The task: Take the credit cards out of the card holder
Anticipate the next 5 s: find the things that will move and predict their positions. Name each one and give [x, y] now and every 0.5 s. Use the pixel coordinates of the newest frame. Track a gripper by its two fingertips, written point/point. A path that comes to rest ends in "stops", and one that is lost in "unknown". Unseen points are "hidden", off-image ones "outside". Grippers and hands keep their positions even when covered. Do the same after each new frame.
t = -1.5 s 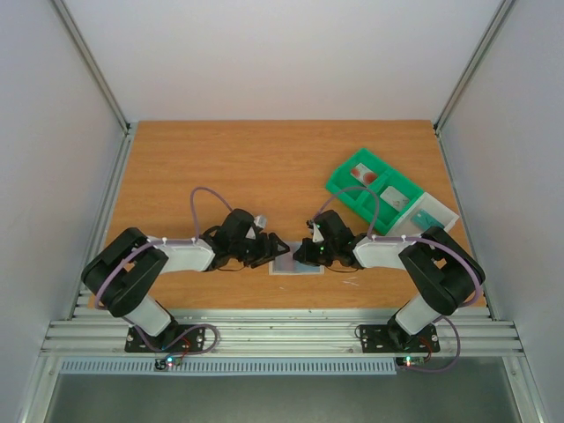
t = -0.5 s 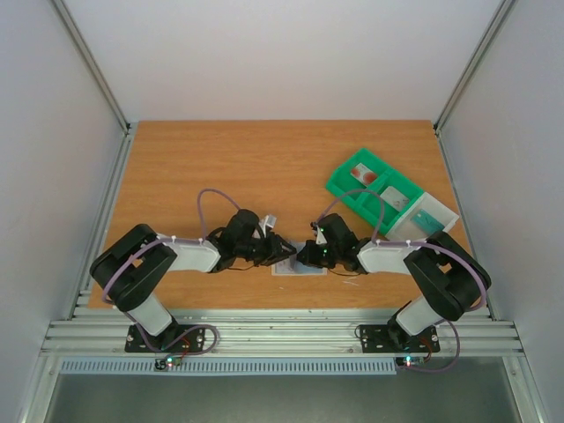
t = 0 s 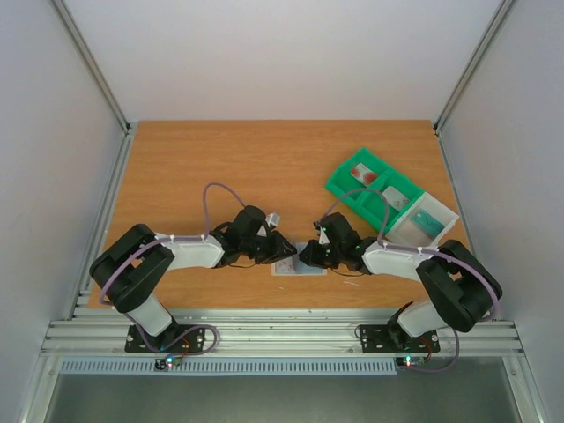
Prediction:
white card with red circles: [297, 256] [300, 257] [303, 257] [306, 258] [305, 258] [305, 258] [305, 258] [305, 258] [296, 256] [286, 245] [282, 234]
robot's left gripper: [292, 253]/[296, 251] [298, 254]/[305, 251] [300, 256]/[307, 253] [291, 257]/[298, 253] [291, 258]/[297, 255] [293, 257]/[298, 254] [296, 256]/[297, 255] [298, 255]/[298, 255] [288, 254]/[289, 254] [278, 244]/[279, 244] [273, 233]/[273, 233]
robot's right gripper: [299, 257]/[303, 258] [313, 252]/[318, 252] [317, 249]/[322, 250] [314, 255]/[317, 256] [312, 257]/[314, 258] [311, 258]/[314, 258] [311, 258]/[314, 258] [311, 258]/[314, 258] [312, 257]/[314, 258] [308, 246]/[313, 247] [298, 237]/[308, 241]

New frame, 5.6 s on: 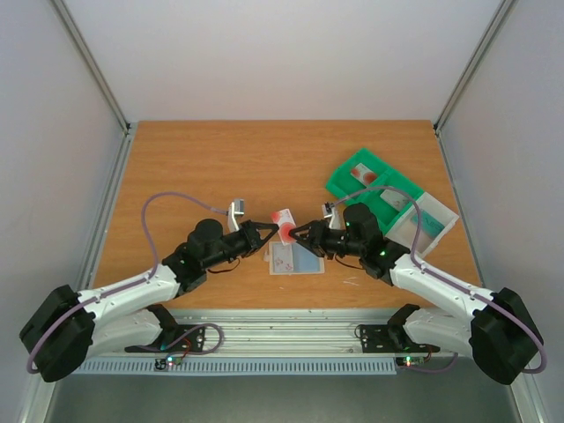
white card with red circles: [285, 226] [286, 239] [287, 254] [289, 262] [290, 252] [286, 233] [282, 223] [280, 220] [281, 221] [287, 216] [311, 191]
robot's left gripper: [277, 226]/[277, 226] [276, 235]/[281, 233] [267, 247]/[275, 248] [275, 253]/[275, 253] [277, 246]/[278, 246] [269, 225]/[269, 225] [265, 221]/[265, 221] [263, 219]/[263, 219] [263, 220]/[263, 220] [253, 225]/[264, 221] [238, 232]/[258, 228]
robot's right gripper: [291, 233]/[295, 238] [297, 239]/[297, 239] [300, 260]/[300, 260] [300, 265]/[300, 265] [298, 260]/[303, 259] [290, 239]/[294, 243] [289, 235]/[291, 238] [292, 235]/[293, 237] [294, 234]/[294, 234] [296, 234]/[296, 234] [312, 202]/[312, 202]

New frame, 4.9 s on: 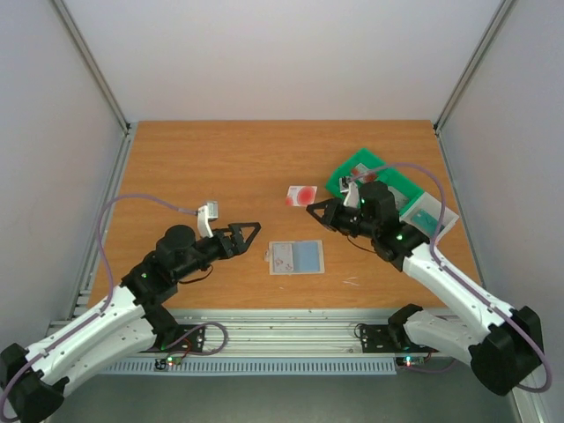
white card with red circles: [301, 196] [349, 171] [361, 163] [363, 173] stops
robot's left gripper: [240, 229]/[259, 225] [233, 238]/[257, 236] [233, 239]/[257, 237] [234, 239]/[257, 236] [234, 240]/[257, 236] [234, 240]/[257, 237] [234, 241]/[258, 238] [239, 249]/[264, 245] [253, 254]/[273, 250] [276, 257]/[283, 255] [275, 256]/[277, 256]
robot's right gripper: [309, 208]/[309, 208] [345, 180]/[346, 180] [358, 168]/[358, 168] [364, 170]/[364, 170] [365, 171]/[365, 171] [365, 172]/[368, 175] [369, 171]/[373, 177] [371, 166]/[377, 173] [341, 194]/[347, 199] [310, 229]/[317, 232] [296, 244]/[302, 246]

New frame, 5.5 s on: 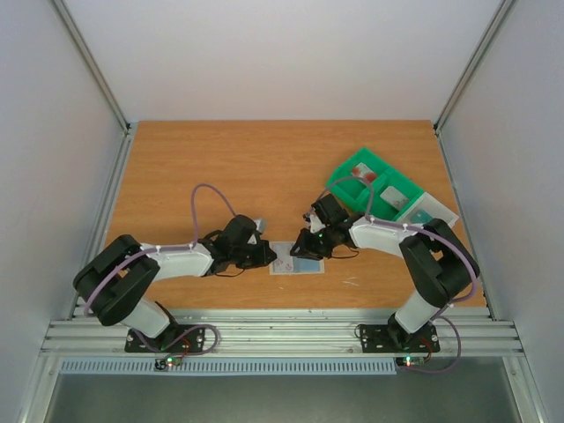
white card with floral print: [283, 257] [283, 257] [283, 257] [283, 257] [285, 257] [287, 257] [288, 257] [292, 256] [301, 257] [294, 256] [287, 257]
robot's left gripper: [275, 256]/[276, 256] [273, 261]/[274, 260] [273, 261]/[273, 261] [273, 261]/[273, 261] [272, 262]/[272, 261] [271, 262]/[271, 262] [271, 262]/[271, 262] [271, 262]/[271, 262] [265, 266]/[269, 265] [261, 255]/[279, 253] [265, 256]/[278, 256]
robot's right gripper: [291, 254]/[297, 255] [290, 256]/[296, 258] [289, 256]/[294, 257] [290, 257]/[293, 257] [295, 255]/[296, 255] [295, 255]/[299, 255] [294, 255]/[297, 256] [299, 254]/[300, 254] [307, 254]/[308, 254] [303, 249]/[303, 249] [294, 254]/[295, 254]

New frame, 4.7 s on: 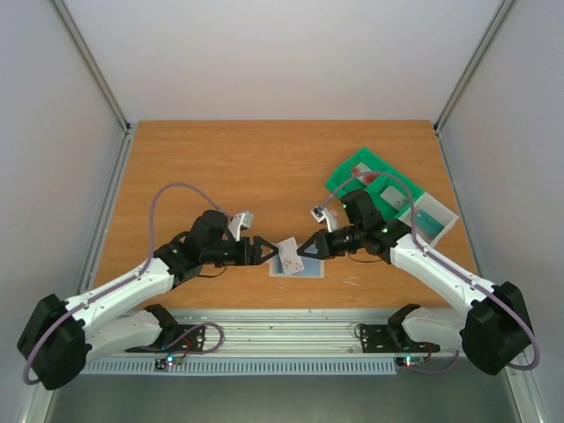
white card with floral print: [290, 256] [285, 259] [284, 260] [283, 261] [283, 259] [280, 235] [271, 210] [271, 199] [271, 199] [286, 205] [324, 200]
robot's left gripper: [261, 252]/[277, 251] [270, 256]/[279, 257] [275, 253]/[280, 253] [273, 243]/[274, 243] [274, 245]/[274, 245] [268, 222]/[268, 222] [254, 198]/[255, 198] [253, 191]/[253, 191] [251, 192]/[252, 190] [235, 205]/[250, 192] [226, 224]/[251, 219]
robot's right gripper: [299, 252]/[299, 252] [293, 254]/[294, 254] [293, 255]/[293, 255] [292, 256]/[292, 256] [291, 255]/[294, 255] [289, 235]/[296, 241] [284, 214]/[289, 224] [277, 213]/[279, 216] [278, 212]/[279, 212] [287, 220]/[287, 220] [330, 211]/[330, 211]

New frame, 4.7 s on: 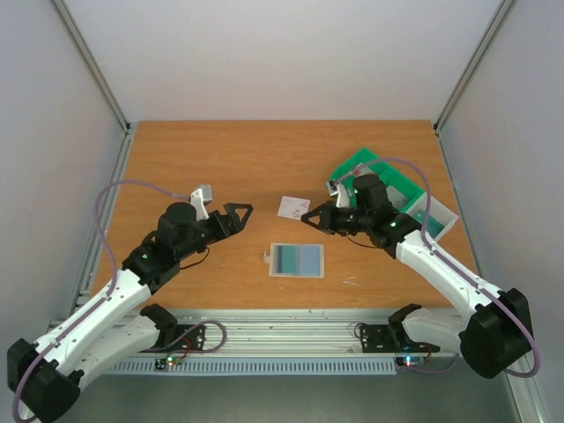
white card with floral print: [293, 208] [350, 192] [391, 196] stops
robot's left gripper: [228, 216]/[250, 206] [223, 228]/[249, 225] [224, 234]/[251, 233] [224, 238]/[250, 237] [224, 241]/[250, 240] [224, 242]/[251, 240] [225, 243]/[251, 241] [224, 244]/[250, 242] [222, 247]/[249, 245] [225, 255]/[251, 252] [243, 258]/[262, 254]
robot's right gripper: [303, 218]/[303, 218] [356, 201]/[356, 201] [391, 204]/[392, 205] [392, 203]/[392, 203] [392, 193]/[392, 194] [393, 191]/[393, 191] [395, 193]/[397, 195] [398, 198]/[401, 200] [401, 197]/[406, 201] [379, 189]/[386, 194] [342, 203]/[350, 206]

